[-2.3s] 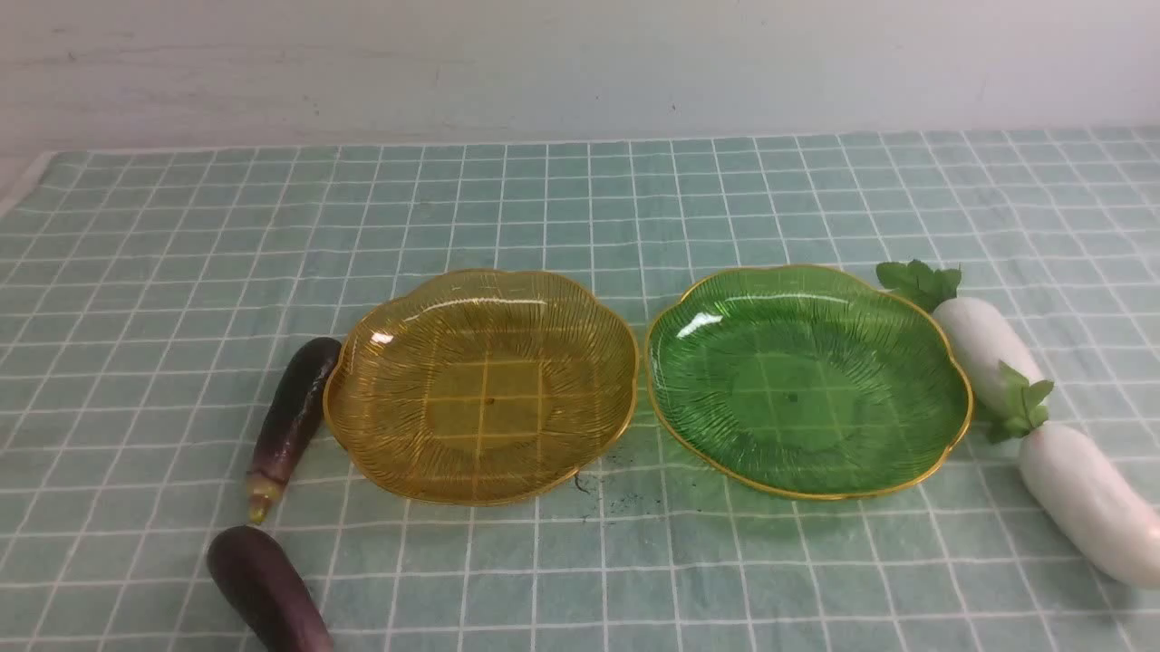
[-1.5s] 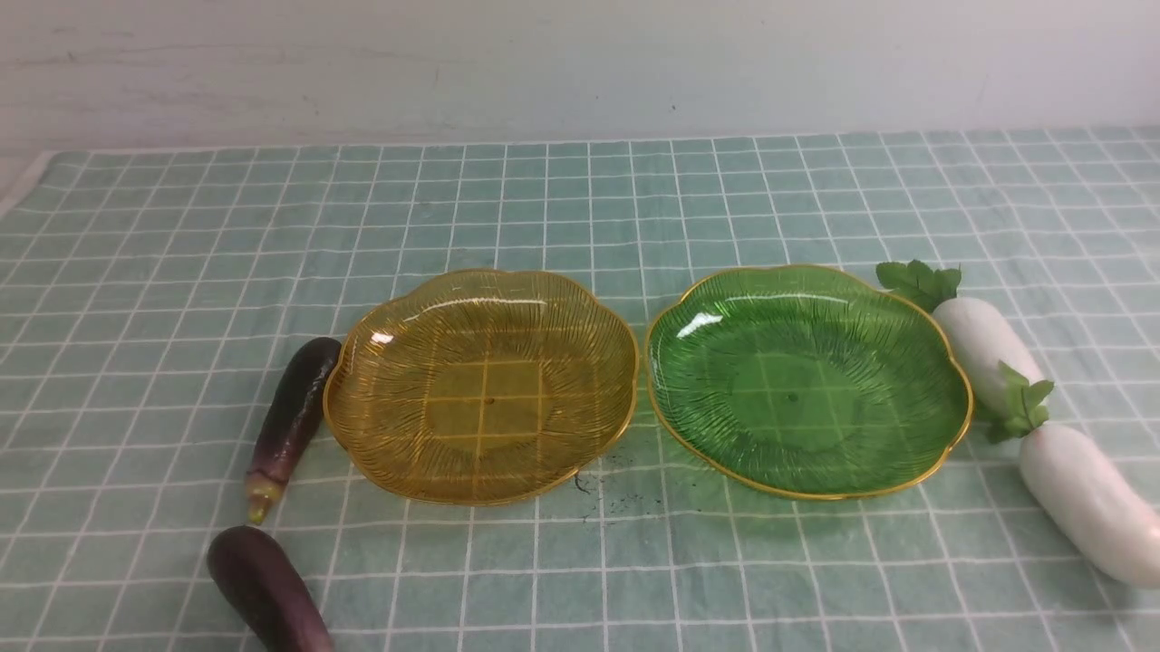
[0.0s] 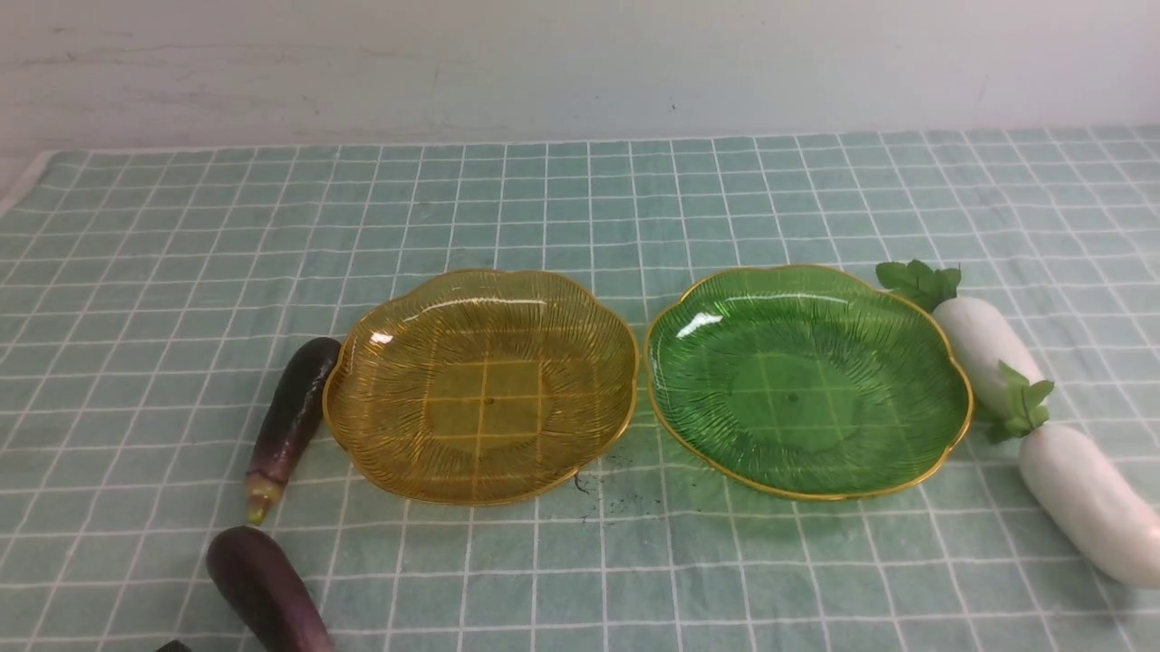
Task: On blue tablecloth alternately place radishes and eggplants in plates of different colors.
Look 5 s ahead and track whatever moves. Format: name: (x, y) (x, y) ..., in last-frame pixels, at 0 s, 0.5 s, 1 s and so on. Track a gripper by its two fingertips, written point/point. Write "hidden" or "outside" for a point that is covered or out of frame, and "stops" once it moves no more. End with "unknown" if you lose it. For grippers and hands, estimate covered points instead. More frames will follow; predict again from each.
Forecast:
white radish with leaves: (1087, 496) (1087, 496) (1087, 496) (1087, 496) (1093, 500) (1098, 503) (1035, 438) (876, 343) (822, 313) (798, 352) (769, 389)
robot's left gripper: outside (124, 568)/(124, 568) (296, 644)/(296, 644) outside outside/(319, 650) outside/(319, 650) outside stops
robot's right gripper: outside outside outside (1139, 474)/outside (1068, 508)/(1157, 487) (1071, 544)/(1145, 531) (1060, 516)/(1137, 511) (820, 341)/(865, 350) (793, 341)/(846, 338) (803, 356)/(863, 346) (899, 302)/(964, 294)

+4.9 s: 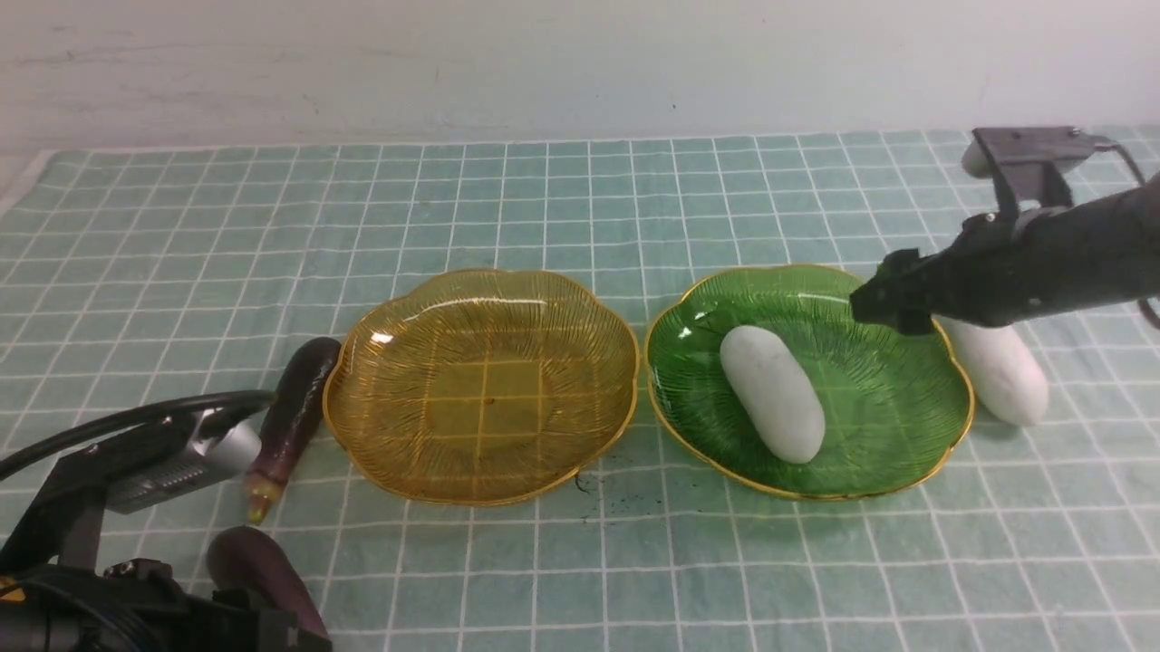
white radish with leaves: (982, 350) (982, 348) (982, 347) (988, 339) (1019, 306) (921, 351) (859, 384) (850, 393) stops
purple eggplant with green stem: (277, 603) (277, 603) (277, 603) (277, 603) (277, 603) (277, 603) (277, 603) (277, 603) (277, 601) (277, 594) (286, 512)
robot's left gripper: outside outside outside outside outside outside outside (246, 620)/(290, 613) (240, 614)/(310, 595) (257, 633)/(323, 611) (261, 505)/(309, 496)
robot's right gripper: (857, 310)/(920, 300) (997, 336)/(1066, 327) (984, 378)/(1049, 372) (984, 383)/(1037, 380) (1029, 331)/(1081, 331) (940, 323)/(988, 333) (862, 405)/(911, 414) (947, 367)/(1030, 383) (1084, 381)/outside (1114, 481)/outside (1114, 484)/outside

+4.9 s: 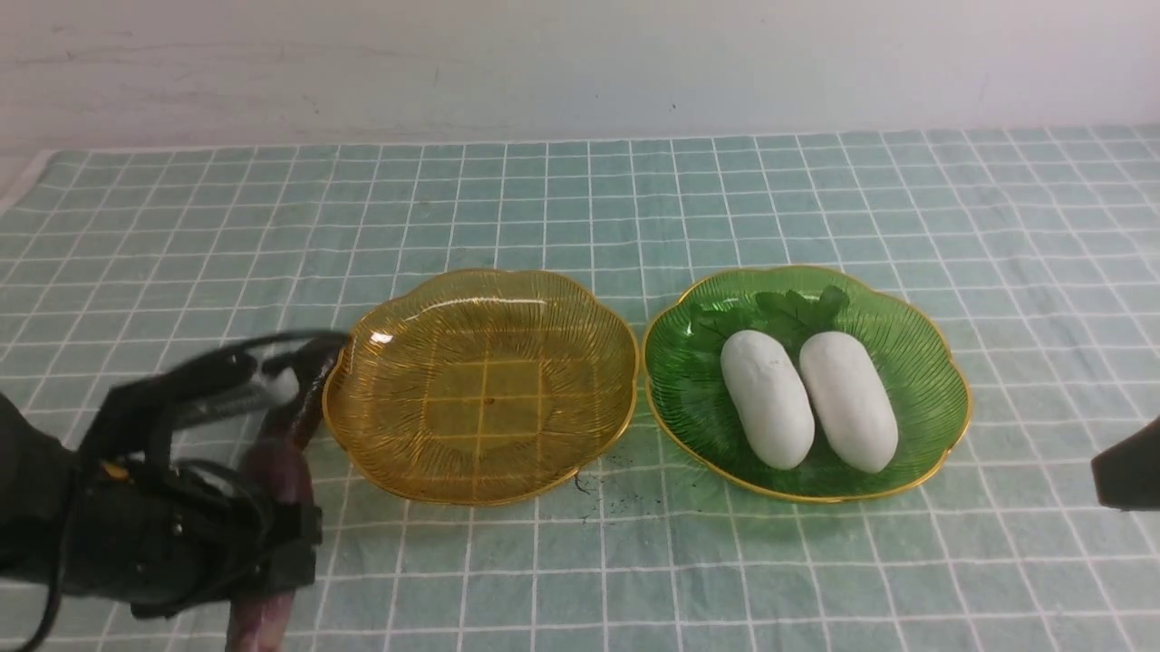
purple eggplant with green stem: (268, 552) (359, 350) (546, 384) (514, 367) (490, 361) stops
dark eggplant with pale stem: (292, 422) (292, 422) (292, 422) (292, 422) (292, 422) (289, 422) (347, 387) (420, 343) (488, 371) (529, 419) (532, 423)
robot's left gripper: (258, 582)/(306, 571) (368, 367)/(411, 362) (488, 370)/(552, 371) (295, 347)/(303, 347) (254, 462)/(271, 461) (253, 467)/(309, 462) (181, 472)/(215, 474) (331, 364)/(361, 366) (421, 396)/(478, 405) stops
robot's right gripper: (1114, 484)/outside (1110, 480)/outside (1110, 478)/outside (1110, 478)/outside (1110, 474)/outside (1108, 473)/outside (1108, 473)/outside (1109, 480)/outside outside outside outside

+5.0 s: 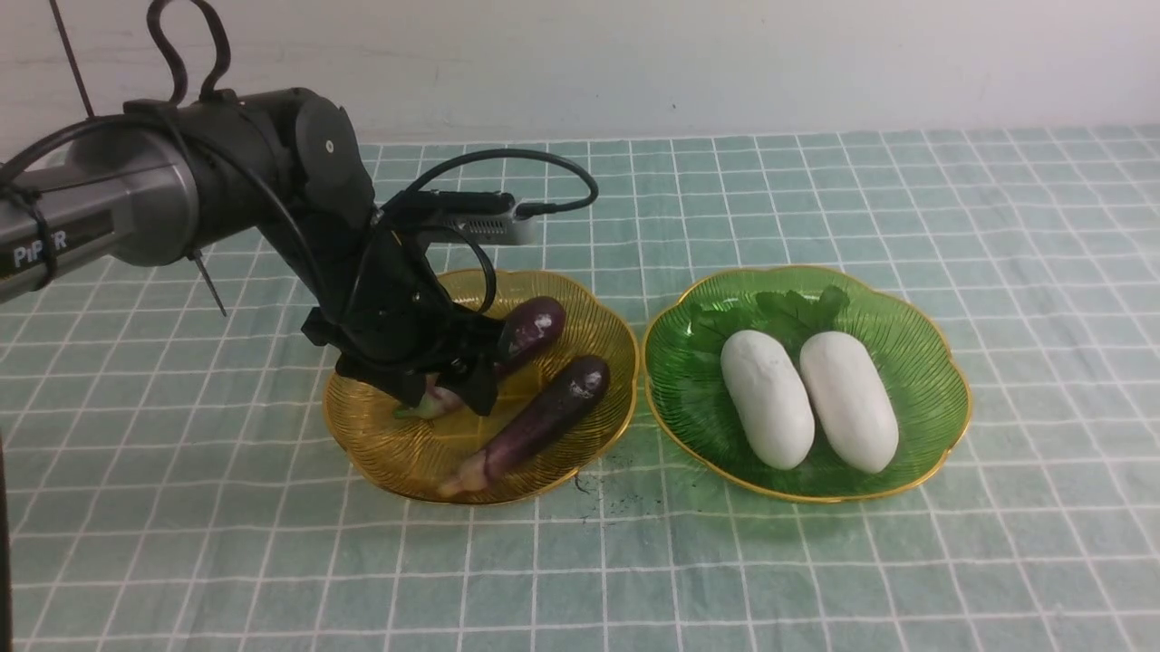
robot's left gripper: (427, 397)/(486, 405) (428, 397)/(486, 405) (454, 396)/(456, 397) (409, 268)/(409, 268) (286, 166)/(286, 166) outside (24, 488)/(24, 488) (106, 571)/(106, 571) outside stops

